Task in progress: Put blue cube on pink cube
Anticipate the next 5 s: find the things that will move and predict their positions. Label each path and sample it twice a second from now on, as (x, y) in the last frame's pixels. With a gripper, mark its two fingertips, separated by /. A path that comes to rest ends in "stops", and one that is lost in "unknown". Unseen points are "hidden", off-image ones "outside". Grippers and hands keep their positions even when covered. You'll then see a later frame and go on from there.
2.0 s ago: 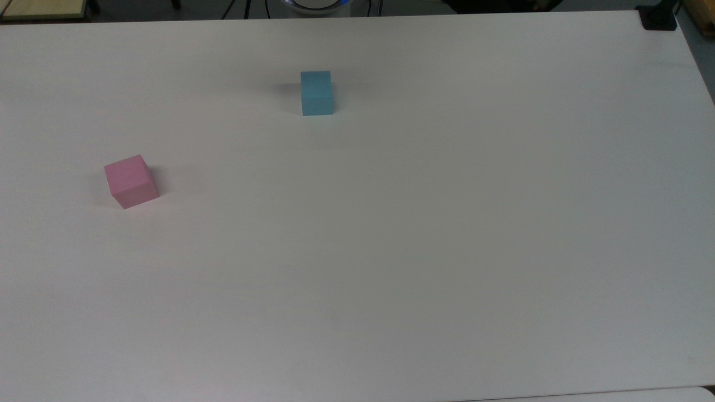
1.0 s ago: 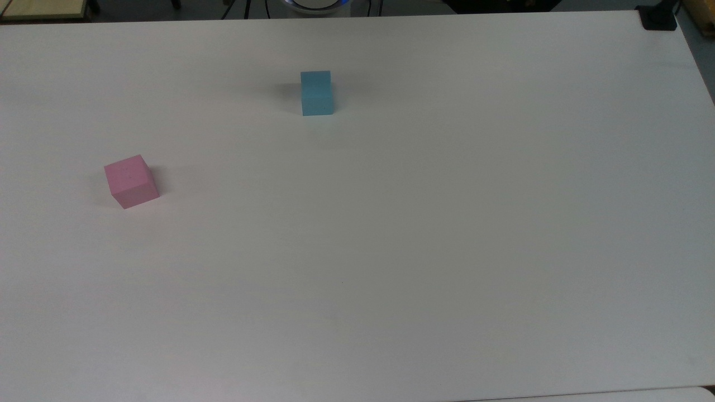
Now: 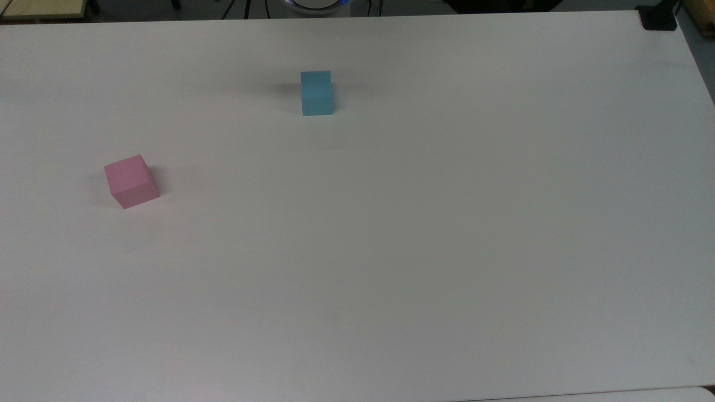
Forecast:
blue cube: (317, 93) (317, 93) (317, 93) (317, 93) (317, 93) (317, 93) (317, 93) (317, 93) (317, 93) (304, 88) (239, 73)
gripper: outside/(216, 3) outside/(219, 6) outside/(220, 6) (160, 9)/(223, 10) (209, 35)/(265, 32) (265, 52)/(316, 44) (283, 79)/(331, 72) (286, 93)/(330, 87) (297, 94)/(334, 89) (302, 92)/(327, 88) (225, 71)/(255, 67)

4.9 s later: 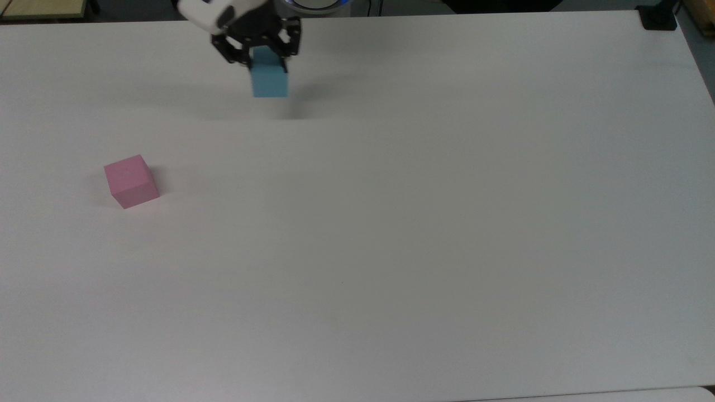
blue cube: (268, 71) (158, 77) (109, 129) (104, 149) (108, 157) (113, 161) (113, 166) stops
gripper: (252, 73)/(281, 70) (142, 79)/(174, 72) (92, 132)/(123, 124) (87, 151)/(118, 144) (90, 159)/(121, 153) (97, 162)/(128, 157) (82, 169)/(134, 162) (72, 168)/(130, 164) (63, 79)/(125, 83) outside outside

